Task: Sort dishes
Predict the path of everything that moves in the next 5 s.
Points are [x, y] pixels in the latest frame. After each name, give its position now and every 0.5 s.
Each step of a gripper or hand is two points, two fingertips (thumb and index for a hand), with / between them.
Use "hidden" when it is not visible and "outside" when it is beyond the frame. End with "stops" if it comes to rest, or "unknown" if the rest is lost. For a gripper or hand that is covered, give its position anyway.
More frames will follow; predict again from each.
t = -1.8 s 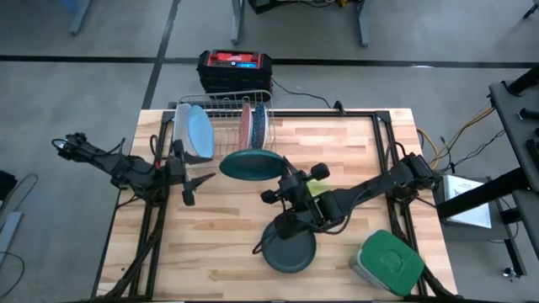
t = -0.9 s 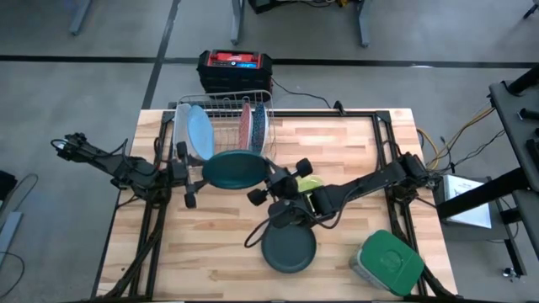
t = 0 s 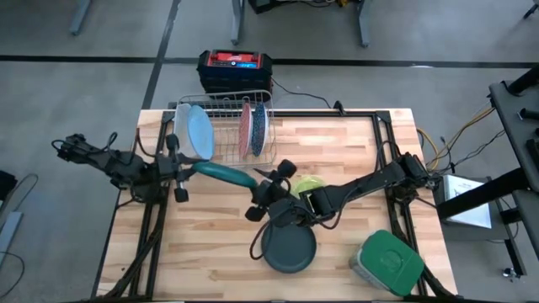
teal plate: [225, 175] [221, 178] [222, 173] [239, 173] [238, 202] [235, 218] [232, 209] [232, 203] [230, 202] [227, 202] [224, 200]
robot's left gripper: [208, 163]/[208, 164] [207, 164]/[207, 166] [198, 149]/[201, 161] [193, 158]/[193, 173] [195, 161]/[194, 176] [199, 183]/[194, 198] [204, 195]/[194, 212] [200, 183]/[191, 202] [200, 180]/[192, 199] [209, 190]/[201, 209] [208, 190]/[201, 206]
robot's right gripper: [247, 178]/[254, 168] [235, 181]/[238, 174] [238, 170]/[239, 169] [251, 167]/[252, 166] [236, 224]/[236, 224] [237, 226]/[236, 226] [233, 219]/[233, 220] [234, 219]/[233, 220] [233, 219]/[232, 220] [229, 217]/[229, 218] [229, 214]/[229, 216]

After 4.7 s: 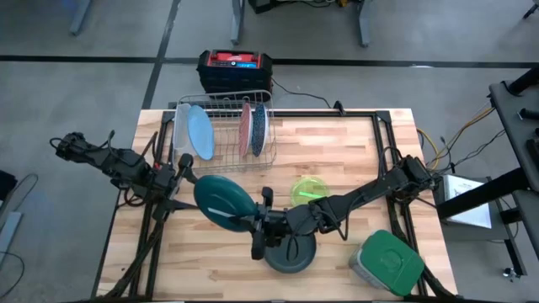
teal plate: [226, 203] [222, 198] [218, 194] [215, 188] [213, 179] [212, 175] [214, 174] [216, 176] [223, 175] [238, 149] [242, 118]
robot's left gripper: [209, 191]/[201, 209] [206, 193]/[201, 204] [199, 195]/[196, 201] [187, 184]/[184, 190] [184, 178]/[181, 183] [182, 174]/[179, 179] [190, 168]/[187, 177] [195, 160]/[191, 177] [190, 153]/[187, 176] [184, 146]/[183, 171] [174, 118]/[186, 139]
robot's right gripper: [229, 216]/[229, 217] [229, 212]/[229, 215] [230, 206]/[227, 212] [229, 189]/[224, 195] [228, 177]/[224, 180] [228, 174]/[224, 173] [226, 179]/[224, 177] [225, 178]/[225, 178] [228, 174]/[228, 174] [249, 144]/[249, 143] [258, 120]/[258, 120]

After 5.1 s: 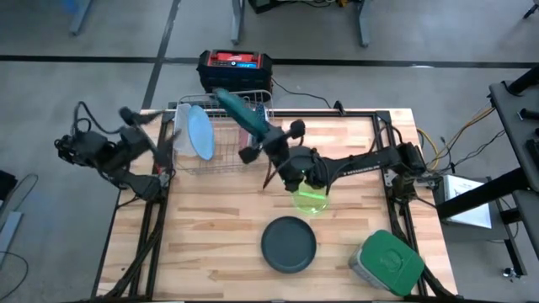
teal plate: [242, 114] [236, 117] [229, 119] [221, 106] [225, 113] [228, 115] [229, 115] [227, 117] [222, 108] [235, 82] [251, 70]
robot's left gripper: [167, 110]/[182, 129] [140, 88]/[155, 102] [145, 92]/[160, 108] [154, 101]/[167, 120] [165, 115]/[174, 137] [168, 118]/[176, 140] [168, 119]/[176, 140] [169, 120]/[176, 141] [173, 124]/[180, 145] [184, 131]/[191, 153] [211, 126]/[221, 144]
robot's right gripper: [257, 118]/[258, 117] [245, 123]/[245, 123] [242, 125]/[243, 125] [238, 112]/[239, 112] [239, 119]/[240, 119] [242, 120]/[243, 120] [243, 118]/[244, 118] [241, 118]/[242, 118] [231, 111]/[232, 111] [250, 89]/[251, 88] [265, 61]/[266, 61]

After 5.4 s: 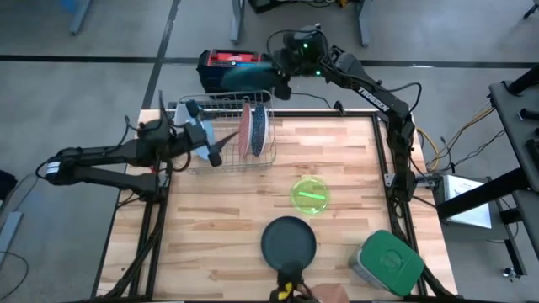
teal plate: [251, 79] [251, 92] [252, 103] [229, 103] [220, 115] [219, 121] [218, 126] [219, 129] [218, 128] stops
human hand: [296, 295]/[306, 285] [292, 299]/[316, 286] [289, 298]/[323, 289] [306, 287]/[324, 276] [317, 282]/[332, 271] [316, 282]/[333, 270] [314, 282]/[330, 271] stops
robot's left gripper: [230, 112]/[238, 130] [231, 100]/[241, 116] [243, 102]/[245, 104] [217, 101]/[218, 102] [204, 114]/[205, 114] [203, 124]/[204, 124] [204, 130]/[205, 130] [210, 131]/[211, 131] [209, 135]/[215, 136] [206, 133]/[217, 135] [208, 125]/[219, 130]
robot's right gripper: [264, 68]/[264, 67] [258, 86]/[258, 85] [259, 94]/[258, 90] [272, 71]/[274, 61] [285, 67]/[289, 58] [286, 70]/[290, 61] [284, 74]/[287, 66] [282, 79]/[286, 71] [283, 81]/[286, 73] stops

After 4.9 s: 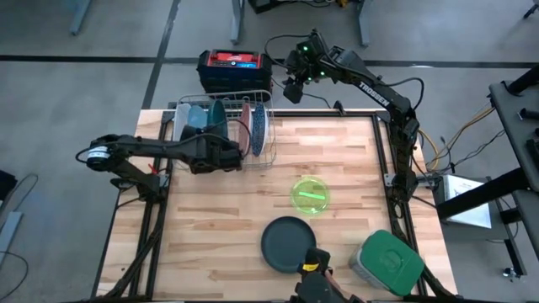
robot's left gripper: [207, 126]/[219, 131] [212, 123]/[224, 129] [222, 122]/[232, 129] [220, 128]/[230, 135] [217, 132]/[227, 139] [215, 130]/[230, 140] [212, 131]/[227, 141] [210, 126]/[226, 137] [211, 117]/[227, 129] [212, 131]/[227, 143] [212, 148]/[226, 160]

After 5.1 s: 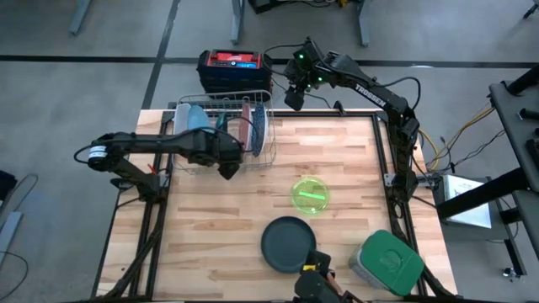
teal plate: [220, 135] [221, 138] [222, 138] [225, 138] [232, 140] [233, 138] stops
robot's left gripper: [211, 148]/[225, 160] [206, 139]/[220, 152] [208, 129]/[223, 141] [210, 128]/[225, 141] [214, 124]/[224, 134] [224, 139]/[225, 140] [245, 163]/[245, 163] [247, 158]/[247, 158] [229, 144]/[229, 144] [234, 142]/[234, 144] [232, 140]/[239, 149]

